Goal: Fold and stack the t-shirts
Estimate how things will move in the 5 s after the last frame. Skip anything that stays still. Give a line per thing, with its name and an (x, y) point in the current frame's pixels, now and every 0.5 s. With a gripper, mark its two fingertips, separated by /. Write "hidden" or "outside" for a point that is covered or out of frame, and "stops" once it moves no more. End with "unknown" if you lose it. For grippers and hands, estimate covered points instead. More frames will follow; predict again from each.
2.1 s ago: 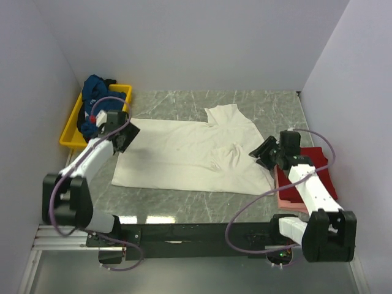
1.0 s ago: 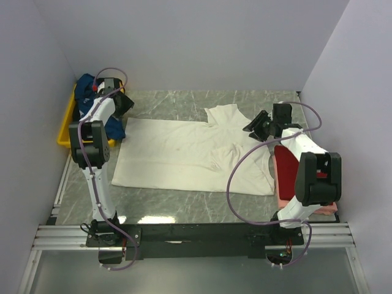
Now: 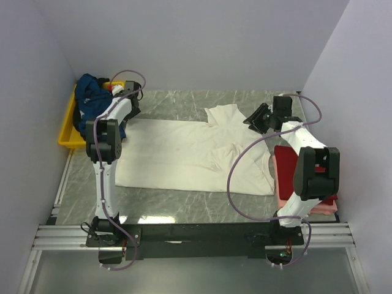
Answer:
robot's left gripper: (125, 121)/(132, 116) (128, 118)/(135, 113) (129, 119)/(136, 116) (132, 119)/(133, 118) (133, 118)/(133, 118) (134, 117)/(134, 117) (134, 117)/(134, 117) (134, 116)/(134, 116) (134, 113)/(134, 113) (133, 107)/(133, 107) (129, 113)/(129, 113)
robot's right gripper: (244, 122)/(249, 127) (244, 123)/(248, 127) (242, 123)/(247, 127) (242, 114)/(248, 119) (248, 115)/(254, 120) (249, 119)/(254, 122) (248, 121)/(249, 121) (252, 119)/(252, 119) (257, 115)/(257, 115) (260, 112)/(260, 112) (263, 124)/(263, 124)

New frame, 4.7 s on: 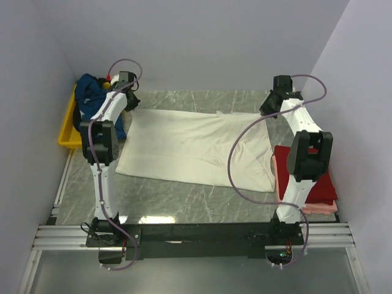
white t-shirt: (198, 149) (198, 156) (198, 158) stops
robot's left gripper: (133, 108)/(133, 108) (128, 120)/(128, 120) (128, 128)/(128, 128) (125, 131)/(125, 131) (125, 134)/(125, 134) (123, 143)/(130, 136) (139, 133)/(145, 128) (179, 131)/(188, 127) (206, 138)/(214, 136) (213, 138)/(220, 136) (218, 137)/(219, 136)
robot's right gripper: (263, 114)/(263, 114) (263, 135)/(263, 135) (261, 143)/(261, 143) (258, 150)/(258, 150) (259, 159)/(259, 159) (256, 158)/(262, 164) (257, 140)/(263, 145) (253, 137)/(258, 142) (249, 136)/(254, 141) (249, 137)/(252, 139) (250, 137)/(250, 137)

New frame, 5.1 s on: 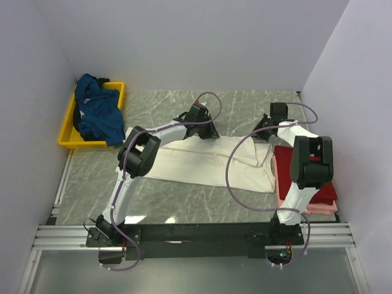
robot's left gripper: (218, 137)/(219, 137) (217, 139)/(218, 139) (216, 149)/(217, 149) (214, 157)/(215, 157) (213, 155)/(213, 155) (212, 156)/(213, 156) (208, 157)/(210, 157) (206, 156)/(210, 156) (202, 149)/(208, 149) (217, 161)/(217, 161) (210, 163)/(214, 163)
robot's right gripper: (250, 135)/(250, 135) (252, 136)/(252, 136) (254, 145)/(254, 145) (250, 162)/(250, 162) (242, 171)/(242, 171) (237, 174)/(237, 174) (240, 176)/(240, 176) (243, 177)/(243, 177) (243, 162)/(250, 167) (235, 176)/(241, 180) (236, 178)/(242, 182)

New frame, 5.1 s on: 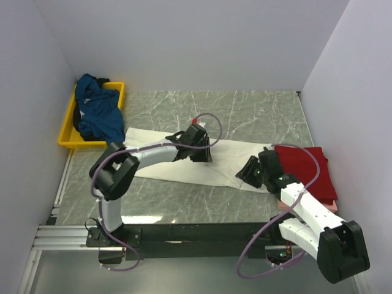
white t-shirt: (198, 160) (197, 159) (193, 156) (194, 162) (198, 169) (197, 173) (197, 173) (191, 167) (183, 160) (177, 153) (176, 152)
robot's left gripper: (206, 160)/(211, 160) (165, 165)/(171, 163) (162, 166)/(165, 165) (184, 186)/(187, 185) (201, 190)/(207, 190) (213, 131)/(230, 135) (207, 129)/(223, 137) (214, 127)/(229, 135) (195, 122)/(211, 124) (164, 113)/(179, 106) (168, 111)/(184, 104)
robot's right gripper: (236, 175)/(243, 179) (237, 165)/(244, 169) (231, 152)/(237, 155) (225, 131)/(230, 133) (223, 124)/(231, 125) (251, 120)/(259, 126) (252, 140)/(260, 148) (250, 151)/(258, 158) (246, 152)/(254, 159) (242, 154)/(250, 160) (233, 157)/(242, 161)

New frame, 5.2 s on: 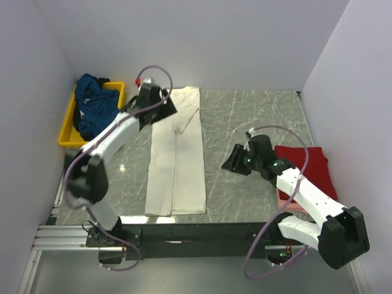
white t-shirt: (176, 152) (176, 152) (176, 152) (178, 152) (182, 153) (183, 154) (184, 155) (184, 156) (185, 157) (184, 145) (184, 139)
robot's left gripper: (161, 118)/(176, 110) (138, 184)/(149, 175) (142, 205)/(153, 196) (147, 207)/(156, 199) (153, 212)/(162, 204) (157, 218)/(161, 215) (158, 220)/(160, 219) (162, 216)/(162, 216) (167, 206)/(167, 206) (168, 171)/(168, 171) (163, 152)/(163, 152)
robot's right gripper: (222, 167)/(229, 169) (211, 196)/(217, 197) (201, 207)/(209, 207) (204, 210)/(204, 210) (217, 203)/(217, 203) (217, 210)/(217, 210) (216, 211)/(216, 211) (215, 211)/(215, 211) (215, 212)/(215, 212) (204, 173)/(204, 173) (202, 151)/(202, 151)

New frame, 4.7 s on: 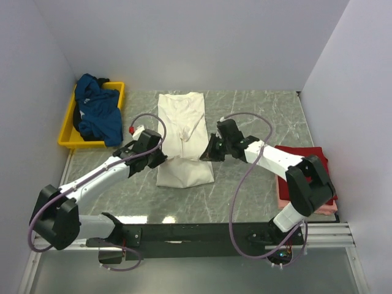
robot's left gripper: (165, 158)/(165, 158) (165, 145)/(165, 145) (162, 139)/(162, 139) (161, 140)/(162, 139) (153, 135)/(165, 126) (160, 139)/(163, 137) (165, 162)/(165, 162) (162, 170)/(162, 170) (154, 178)/(160, 173) (160, 174)/(162, 172) (161, 178)/(161, 178)
robot's right gripper: (201, 158)/(201, 158) (204, 145)/(204, 145) (205, 141)/(205, 141) (208, 140)/(208, 140) (207, 132)/(213, 136) (206, 136)/(214, 139) (209, 166)/(216, 167) (211, 167)/(217, 168) (211, 170)/(216, 171) (212, 172)/(213, 172) (215, 178)/(215, 178)

